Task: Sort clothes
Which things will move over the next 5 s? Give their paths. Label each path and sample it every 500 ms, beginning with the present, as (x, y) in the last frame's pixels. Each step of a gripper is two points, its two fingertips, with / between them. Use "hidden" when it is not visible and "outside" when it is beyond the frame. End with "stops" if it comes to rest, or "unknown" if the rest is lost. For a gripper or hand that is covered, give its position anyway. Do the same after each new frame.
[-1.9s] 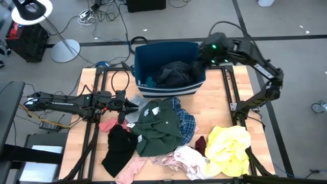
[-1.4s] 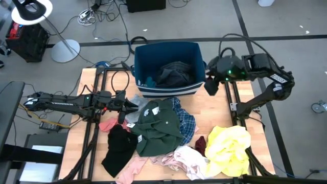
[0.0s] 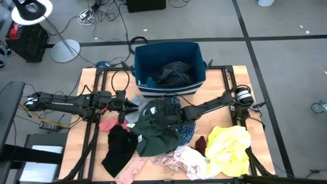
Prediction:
dark green shirt: (156, 127) (157, 125) (162, 112) (179, 69) (177, 55) (169, 51) (175, 65) (174, 74) stops
robot's right gripper: (164, 123)/(166, 118) (172, 113)/(172, 113) (177, 85)/(177, 84) (194, 32)/(194, 32) outside (172, 0)/(173, 0) (179, 47)/(179, 47) (165, 74)/(166, 74) (165, 77)/(169, 74) (171, 62)/(176, 58) (185, 78)/(190, 72)

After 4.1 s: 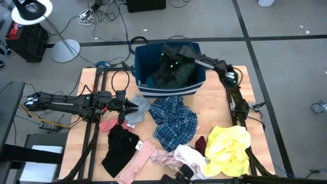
blue plaid garment: (174, 122) (174, 122) (174, 122) (174, 122) (173, 123) (167, 124) (165, 121) (176, 101) (176, 70) (171, 66) (168, 74)
robot's right gripper: (166, 73)/(170, 70) (174, 61)/(178, 56) (187, 85)/(191, 78) (183, 110)/(186, 104) (174, 114)/(176, 108) (164, 117)/(165, 114) (168, 102)/(168, 102) (184, 74)/(184, 74) (183, 25)/(183, 25) (171, 6)/(172, 6) (172, 46)/(172, 46)

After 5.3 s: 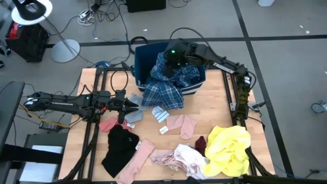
blue plaid garment: (169, 83) (169, 85) (168, 84) (169, 82) (169, 82) (169, 82) (169, 82) (170, 82) (176, 81) (188, 81) (191, 81)
blue striped fabric basket: (170, 70) (170, 70) (170, 70) (170, 70) (170, 70) (170, 70) (170, 70) (170, 70) (176, 70) (186, 70) (188, 71)
robot's left gripper: (139, 106)/(139, 109) (139, 106)/(139, 109) (139, 106)/(139, 109) (139, 106)/(139, 109) (139, 106)/(139, 109) (140, 102)/(139, 105) (138, 98)/(139, 101) (144, 97)/(146, 100) (159, 98)/(160, 101) (170, 102)/(170, 102) (175, 100)/(175, 100)
robot's right gripper: (168, 62)/(168, 61) (164, 74)/(168, 71) (164, 74)/(170, 70) (172, 60)/(178, 55) (185, 83)/(190, 75) (196, 101)/(201, 94) (198, 118)/(203, 113) (193, 122)/(198, 117) stops

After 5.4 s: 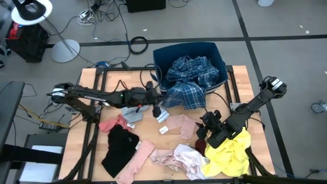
dark green shirt: hidden hidden hidden hidden hidden (188, 78) (188, 78) (185, 77) (181, 76) stops
blue plaid garment: (191, 82) (191, 82) (191, 82) (189, 76) (186, 71) (186, 69) (188, 73) (184, 75) (180, 73) stops
robot's left gripper: (168, 97)/(168, 97) (152, 101)/(152, 101) (149, 101)/(149, 101) (150, 104)/(150, 104) (150, 104)/(150, 104) (151, 105)/(151, 105) (151, 105)/(151, 105) (152, 105)/(152, 105) (152, 106)/(152, 106) (152, 107)/(152, 107) (149, 110)/(149, 110)
robot's right gripper: (196, 123)/(200, 118) (202, 112)/(207, 109) (202, 102)/(202, 102) (186, 96)/(186, 96) (181, 77)/(181, 77) (185, 53)/(185, 53) (183, 70)/(183, 70) (164, 74)/(164, 74) (159, 65)/(159, 65) (179, 59)/(179, 59) (197, 88)/(197, 88)

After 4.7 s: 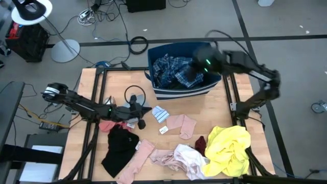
light grey garment: (135, 108) (135, 108) (135, 108) (135, 108) (136, 108) (137, 110) (142, 101) (149, 82) (159, 67) (162, 73) (163, 75)
robot's left gripper: (152, 109)/(152, 109) (148, 110)/(148, 110) (147, 112)/(147, 112) (146, 107)/(147, 110) (136, 105)/(138, 107) (136, 112)/(136, 112) (138, 102)/(138, 102) (148, 71)/(148, 71) (161, 53)/(161, 53) (167, 73)/(168, 74) (159, 70)/(161, 74)
robot's right gripper: (189, 64)/(189, 64) (196, 104)/(196, 104) (190, 116)/(190, 116) stops

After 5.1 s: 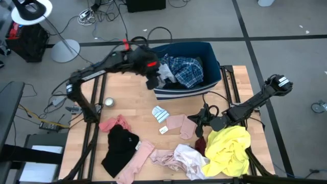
black garment with tag: (120, 150) (120, 150) (120, 150) (120, 150) (120, 149) (125, 131) (143, 92) (160, 68) (177, 72) (178, 78) (177, 78)
robot's left gripper: (158, 70)/(160, 74) (142, 89)/(143, 94) (130, 117)/(131, 122) (125, 131)/(127, 134) (124, 137)/(124, 137) (126, 122)/(126, 122) (138, 79)/(138, 79) (161, 41)/(161, 41) (178, 60)/(178, 60) (184, 82)/(184, 83) (182, 78)/(183, 81)

